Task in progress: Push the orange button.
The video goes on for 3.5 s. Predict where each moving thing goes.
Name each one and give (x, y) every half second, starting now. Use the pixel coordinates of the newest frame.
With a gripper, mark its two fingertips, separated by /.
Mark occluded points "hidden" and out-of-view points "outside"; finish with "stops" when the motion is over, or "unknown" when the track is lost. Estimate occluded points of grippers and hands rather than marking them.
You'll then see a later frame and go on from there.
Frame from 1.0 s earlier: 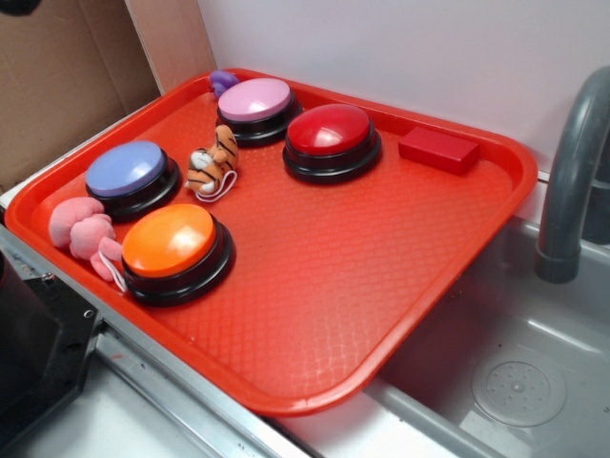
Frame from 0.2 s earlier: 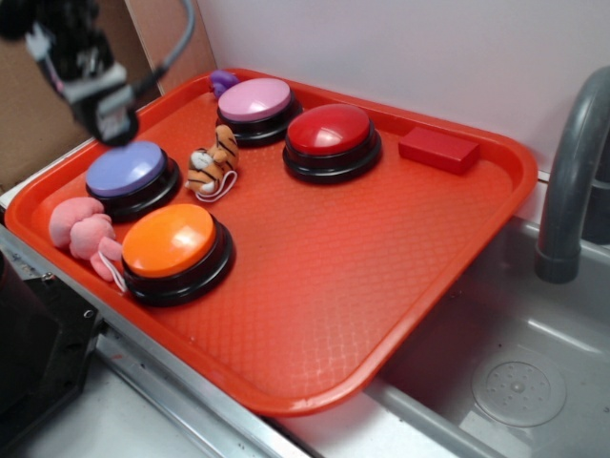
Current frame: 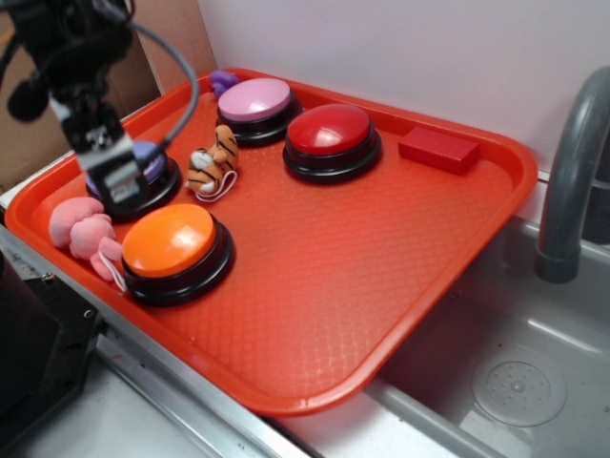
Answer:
orange button with black base: (177, 254) (177, 254) (177, 254) (178, 255) (169, 251) (165, 249) stops
robot's right gripper: (109, 151)/(138, 188) (119, 197)/(147, 239) (128, 201)/(152, 245) (154, 210)/(177, 254) (198, 219)/(216, 263) (156, 173)/(171, 218) (147, 148)/(162, 194) (157, 115)/(163, 161)

